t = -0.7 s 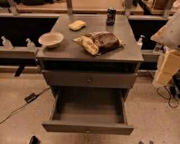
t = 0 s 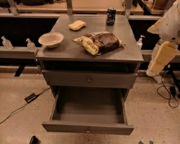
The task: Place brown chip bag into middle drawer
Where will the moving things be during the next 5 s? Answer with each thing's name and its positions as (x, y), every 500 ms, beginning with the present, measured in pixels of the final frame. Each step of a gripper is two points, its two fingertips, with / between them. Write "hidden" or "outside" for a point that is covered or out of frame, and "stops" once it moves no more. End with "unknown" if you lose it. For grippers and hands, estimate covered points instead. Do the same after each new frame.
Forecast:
brown chip bag: (99, 43) (99, 43) (99, 43) (99, 43) (100, 42) (101, 40) (103, 41) (109, 40) (121, 38) (125, 39) (106, 50)
robot gripper: (150, 74)/(148, 30) (129, 65)/(125, 26) (108, 55)/(102, 22) (94, 50)/(87, 23) (91, 51)/(87, 32) (90, 50)/(87, 38) (92, 47)/(89, 38) (98, 43)/(96, 35) (112, 36)/(110, 27) (119, 35)/(117, 24) (101, 50)/(99, 38)

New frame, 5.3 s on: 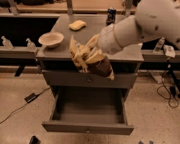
brown chip bag: (92, 59) (90, 72) (92, 78) (95, 82) (96, 91) (95, 103) (96, 113) (94, 109) (87, 103) (83, 101) (79, 105)
robot gripper: (86, 62)/(84, 50) (81, 80)/(78, 68) (81, 88)/(78, 78) (84, 92)/(82, 83) (85, 99)/(84, 92) (85, 106)/(85, 101) (86, 112)/(86, 107) (85, 107)/(86, 103) (83, 99)/(83, 95) (78, 96)/(78, 93) (74, 101)/(79, 92)

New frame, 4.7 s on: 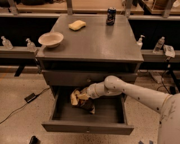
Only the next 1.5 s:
brown chip bag: (82, 102) (77, 107) (75, 108) (75, 108)
robot gripper: (77, 96)/(78, 93) (73, 103)/(79, 91) (77, 111)/(84, 92) (82, 117)/(89, 94)

